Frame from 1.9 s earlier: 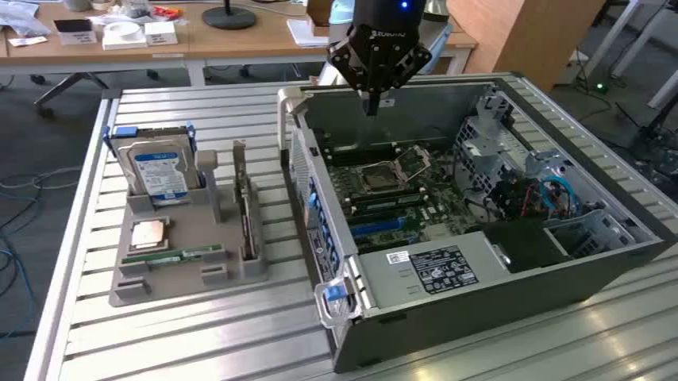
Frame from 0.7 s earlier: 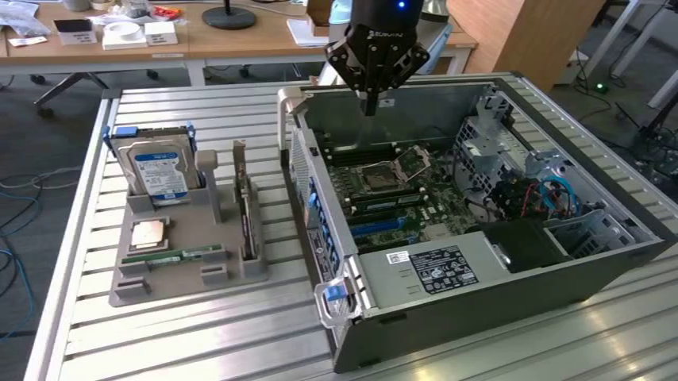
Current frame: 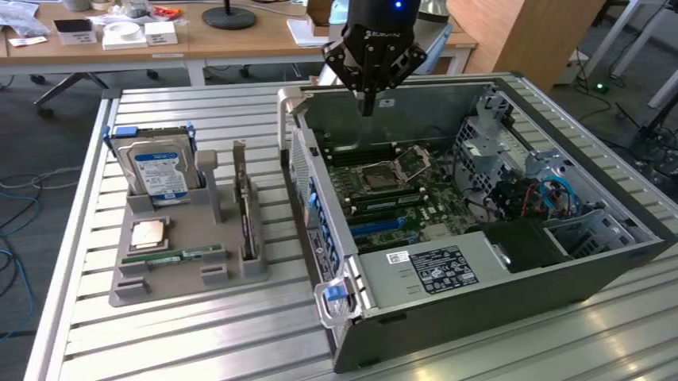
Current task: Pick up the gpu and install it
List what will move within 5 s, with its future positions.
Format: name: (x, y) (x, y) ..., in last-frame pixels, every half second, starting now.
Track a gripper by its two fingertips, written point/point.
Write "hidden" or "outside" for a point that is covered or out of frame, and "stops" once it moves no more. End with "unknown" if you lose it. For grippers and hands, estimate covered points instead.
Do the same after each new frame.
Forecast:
gripper: (365, 111)/(364, 111) (362, 112)/(362, 112) (360, 112)/(360, 112) (358, 112)/(358, 112) (355, 112)/(355, 112) (354, 112)/(353, 112) (352, 112)/(351, 113) (349, 113)/(349, 113) (347, 113)/(346, 113) stops

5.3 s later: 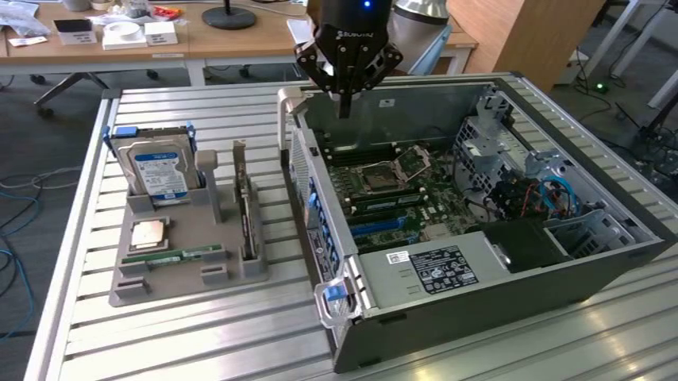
gripper: (342, 113)/(341, 113) (341, 113)/(341, 113) (338, 114)/(338, 114) (336, 114)/(335, 114) (332, 114)/(332, 114) (329, 115)/(329, 115) (326, 115)/(326, 115) (324, 115)/(324, 115) (321, 115)/(321, 115) (316, 116)/(315, 116) (310, 116)/(309, 116)

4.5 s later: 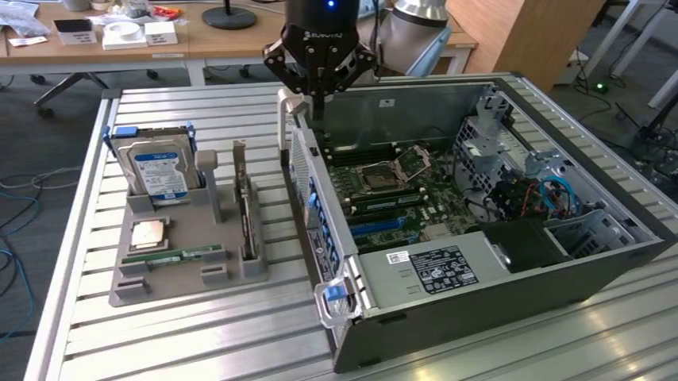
gripper: (316, 116)/(315, 116) (310, 116)/(309, 116) (303, 117)/(303, 117) (296, 118)/(295, 118) (289, 118)/(289, 118) (283, 119)/(282, 119) (276, 120)/(276, 120) (271, 120)/(271, 120) (271, 120)/(270, 120) (266, 120)/(266, 120) (260, 121)/(259, 121)

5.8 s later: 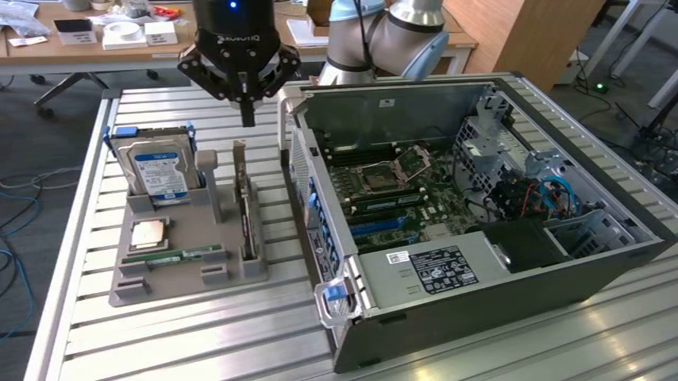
gripper: (248, 122)/(248, 123) (242, 123)/(241, 123) (237, 124)/(237, 124) (235, 124)/(235, 124) (235, 125)/(235, 125) (236, 129)/(235, 129) (235, 133)/(235, 133) (234, 135)/(233, 135) stops

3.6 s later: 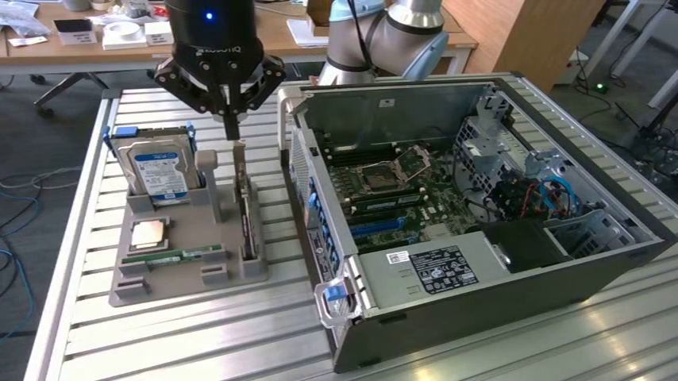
gripper: (233, 135)/(233, 135) (231, 136)/(230, 136) (230, 136)/(230, 136) (230, 136)/(230, 136) (230, 136)/(229, 136) (238, 136)/(221, 137) (244, 135)/(216, 137) (244, 136)/(216, 138) (244, 140)/(216, 142) (244, 143)/(217, 145) (245, 146)/(218, 148)

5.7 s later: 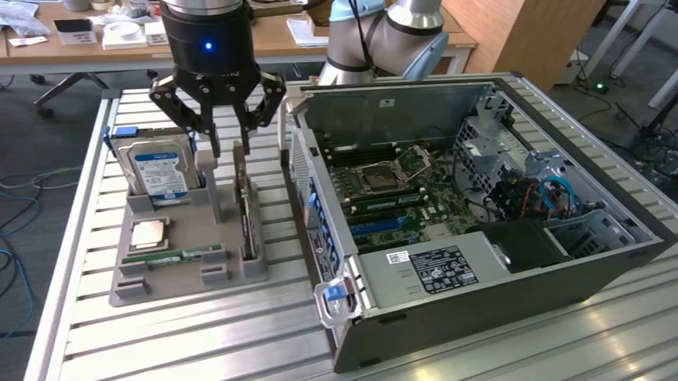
gripper: (245, 150)/(218, 152) (245, 152)/(219, 154) (246, 155)/(219, 157) (246, 158)/(220, 160) (246, 161)/(220, 163) (247, 166)/(221, 168) (247, 170)/(222, 173) (248, 174)/(223, 176) stops

